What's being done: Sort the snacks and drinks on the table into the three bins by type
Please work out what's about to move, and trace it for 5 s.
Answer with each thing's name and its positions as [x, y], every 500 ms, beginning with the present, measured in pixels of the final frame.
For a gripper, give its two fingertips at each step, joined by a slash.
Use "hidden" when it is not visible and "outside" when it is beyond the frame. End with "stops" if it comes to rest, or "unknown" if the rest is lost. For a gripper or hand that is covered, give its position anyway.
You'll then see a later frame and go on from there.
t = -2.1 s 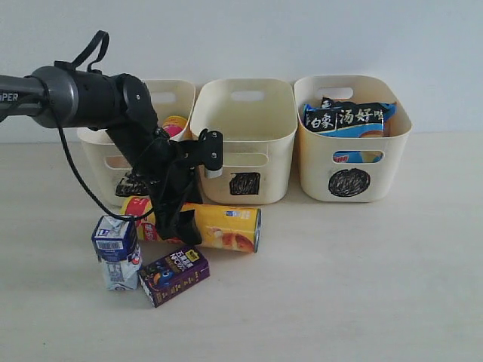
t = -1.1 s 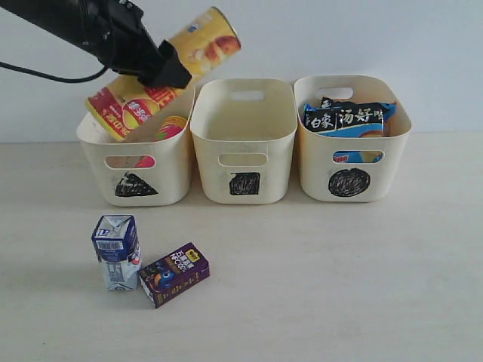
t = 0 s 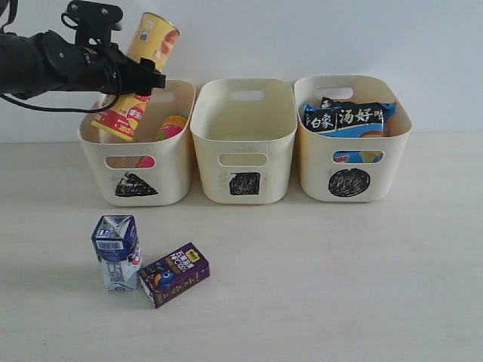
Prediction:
yellow chip can: [136, 77] [148, 122] [137, 133] stops
blue and white milk carton: [118, 253] [118, 253] [118, 253] [118, 253] [118, 253] [118, 253] [118, 253] [118, 253] [118, 253] [117, 253] [112, 218]
robot's left gripper: [122, 73]/[159, 80] [120, 78]/[164, 86] [121, 60]/[157, 68] [126, 55]/[128, 56] [96, 103]/[99, 104] [80, 190]/[83, 191] [96, 208]/[99, 209] [69, 209]/[130, 234] [88, 230]/[141, 246] [100, 243]/[145, 256] [102, 224]/[134, 236]

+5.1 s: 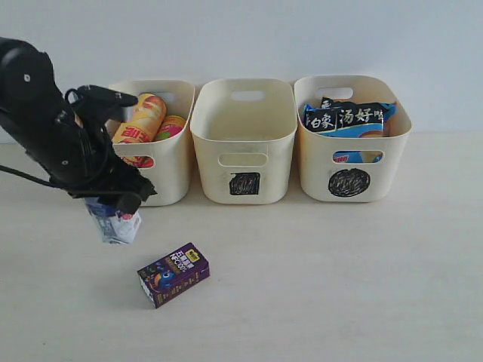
blue and white milk carton: [111, 209] [139, 125] [197, 59] [228, 81] [241, 92] [239, 142] [246, 179] stops
cream bin with square mark: [244, 140] [244, 140] [244, 140] [244, 140] [244, 140] [244, 140] [245, 153] stops
robot's left gripper: [101, 196]/[134, 208] [124, 112]/[157, 124] [181, 45]/[216, 57] [219, 69]/[250, 81] [232, 81]/[261, 92] [229, 81]/[267, 97] [234, 68]/[252, 77] [201, 90]/[204, 92] [160, 207]/[161, 210] [148, 239]/[162, 262] [158, 250]/[188, 296]

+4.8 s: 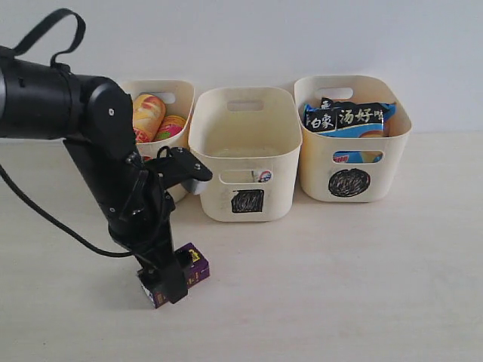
purple juice carton: [174, 275] [174, 275] [174, 274] [174, 256] [190, 187] [207, 118] [221, 91] [231, 127] [242, 164] [246, 178] [246, 178]
robot's left gripper: [148, 245]/[179, 296] [163, 250]/[192, 295] [168, 266]/[188, 298] [165, 253]/[181, 275] [172, 164]/[191, 185] [197, 78]/[221, 96] [218, 79]/[241, 95] [228, 94]/[250, 108] [220, 87]/[259, 111] [223, 89]/[226, 91] [149, 127]/[152, 129]

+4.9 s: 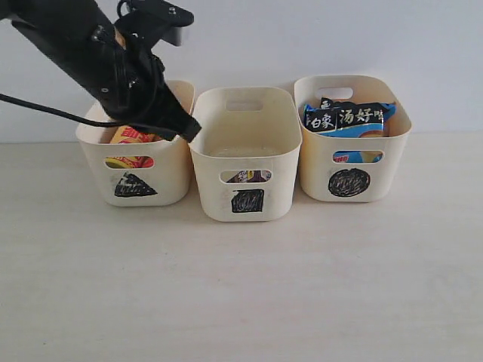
robot's left gripper: [170, 131]/[172, 133] [81, 158]/[85, 159] [13, 156]/[17, 158] outside outside outside outside outside stops

